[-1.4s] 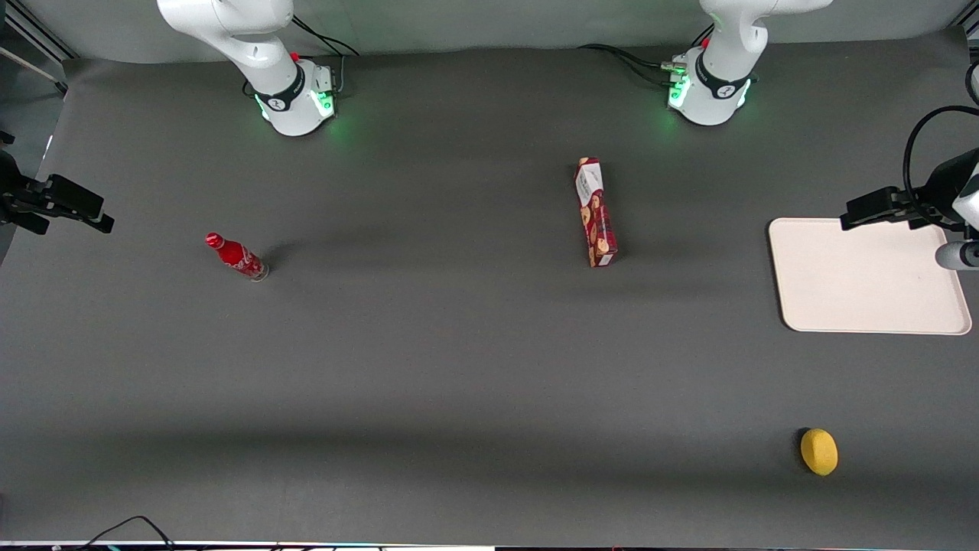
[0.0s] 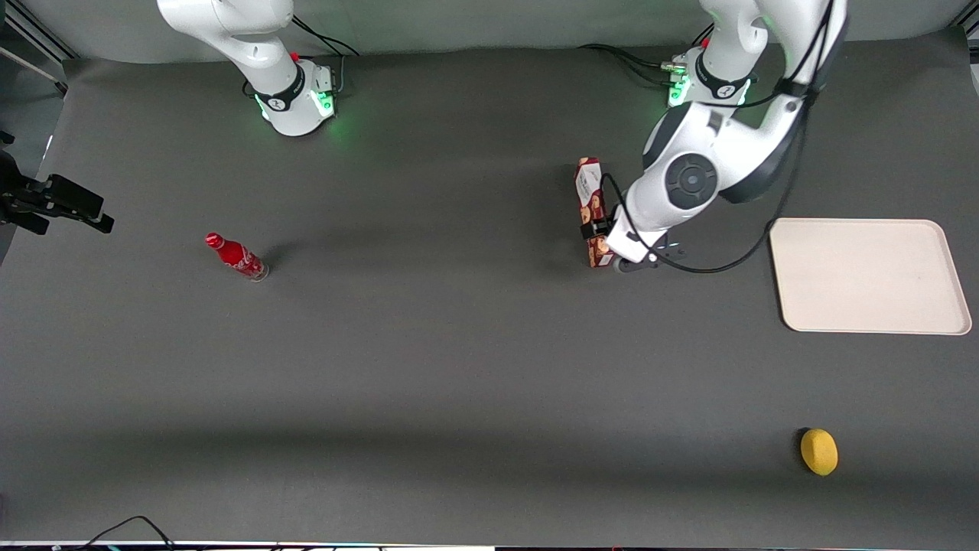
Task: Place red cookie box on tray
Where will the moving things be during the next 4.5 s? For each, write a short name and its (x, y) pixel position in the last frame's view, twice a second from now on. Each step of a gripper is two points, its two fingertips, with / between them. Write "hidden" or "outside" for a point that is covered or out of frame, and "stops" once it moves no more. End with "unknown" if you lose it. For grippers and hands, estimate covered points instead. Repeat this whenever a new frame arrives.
red cookie box: (597, 213) (597, 213) (586, 217) (621, 227) (804, 220) (946, 222) (950, 251) (952, 274) (948, 274) (944, 274)
right gripper: (583, 233)/(610, 223) (570, 238)/(603, 228) (581, 239)/(595, 231) (616, 253)/(630, 243) (808, 250)/(817, 238) (956, 253)/(960, 240) (956, 277)/(959, 265) (956, 297)/(958, 285) outside outside

